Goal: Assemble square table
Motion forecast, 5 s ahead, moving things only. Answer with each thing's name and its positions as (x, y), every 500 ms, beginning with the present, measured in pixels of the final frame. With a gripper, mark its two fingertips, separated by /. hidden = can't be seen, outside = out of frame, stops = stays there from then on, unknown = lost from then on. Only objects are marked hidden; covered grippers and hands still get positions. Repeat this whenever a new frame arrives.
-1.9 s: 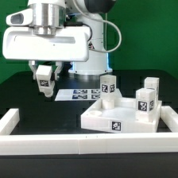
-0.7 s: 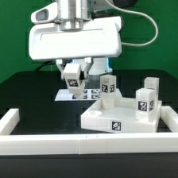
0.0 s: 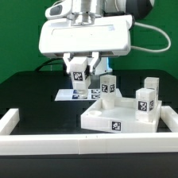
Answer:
white table leg: (80, 76) (89, 81) (91, 91) (92, 94) (93, 96) (94, 97) (93, 97) stops
gripper: (74, 75)/(87, 75) (82, 79)/(95, 79) (84, 91)/(97, 91) (86, 91)/(98, 92) (87, 96)/(100, 97) (89, 96)/(102, 97) (86, 97)/(105, 98) (79, 96)/(107, 97) (70, 83)/(98, 83) (78, 88)/(106, 86) (73, 93)/(101, 91)

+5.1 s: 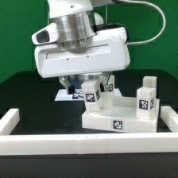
white table leg: (92, 97) (90, 96) (90, 96) (94, 96) (102, 97) (104, 97) (103, 97) stops
white square tabletop with legs: (122, 113) (121, 112) (121, 112) (124, 112) (129, 111) stops
gripper: (73, 94)/(101, 92) (79, 93)/(94, 92) (81, 93)/(93, 93) (88, 93)/(96, 94) (97, 92)/(99, 96) (102, 91)/(100, 96) (97, 90)/(106, 97) (90, 92)/(111, 95) (90, 91)/(117, 90) (90, 92)/(114, 90) (95, 92)/(108, 90)

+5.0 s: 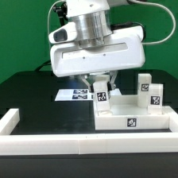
white table leg: (102, 97) (103, 97) (105, 98) stops
gripper: (95, 92)/(108, 90) (98, 92)/(108, 92) (102, 91)/(107, 93) (104, 91)/(105, 95) (101, 90)/(110, 96) (93, 92)/(115, 95) (90, 93)/(118, 93) (90, 95)/(120, 93) (97, 95)/(110, 93) (96, 94)/(109, 94) (99, 94)/(108, 95)

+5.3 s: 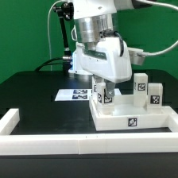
gripper: (102, 93)/(108, 96) (106, 94)/(108, 97) (100, 93)/(114, 98) (96, 94)/(122, 96) (92, 94)/(121, 93) (92, 95)/(115, 93) (97, 94)/(110, 94) (100, 94)/(111, 95) (103, 94)/(109, 96) (100, 94)/(110, 97) (95, 95)/(119, 96)

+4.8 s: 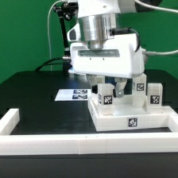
gripper: (97, 94)/(117, 97) (93, 95)/(122, 95) (94, 96)/(123, 94) (100, 95)/(114, 94) (99, 95)/(113, 95) (102, 95)/(112, 97) (106, 95)/(111, 98) (100, 94)/(117, 99) (94, 96)/(121, 97) (91, 96)/(121, 95) (94, 96)/(113, 95)

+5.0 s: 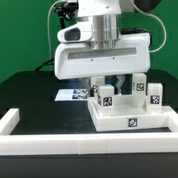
gripper: (94, 96)/(113, 95) (97, 96)/(110, 95) (98, 96)/(109, 97) (103, 95)/(108, 99) (101, 95)/(111, 100) (96, 95)/(120, 99) (92, 96)/(122, 97) (90, 97)/(119, 95) (98, 97)/(111, 96) (99, 96)/(112, 97) (102, 96)/(110, 98)

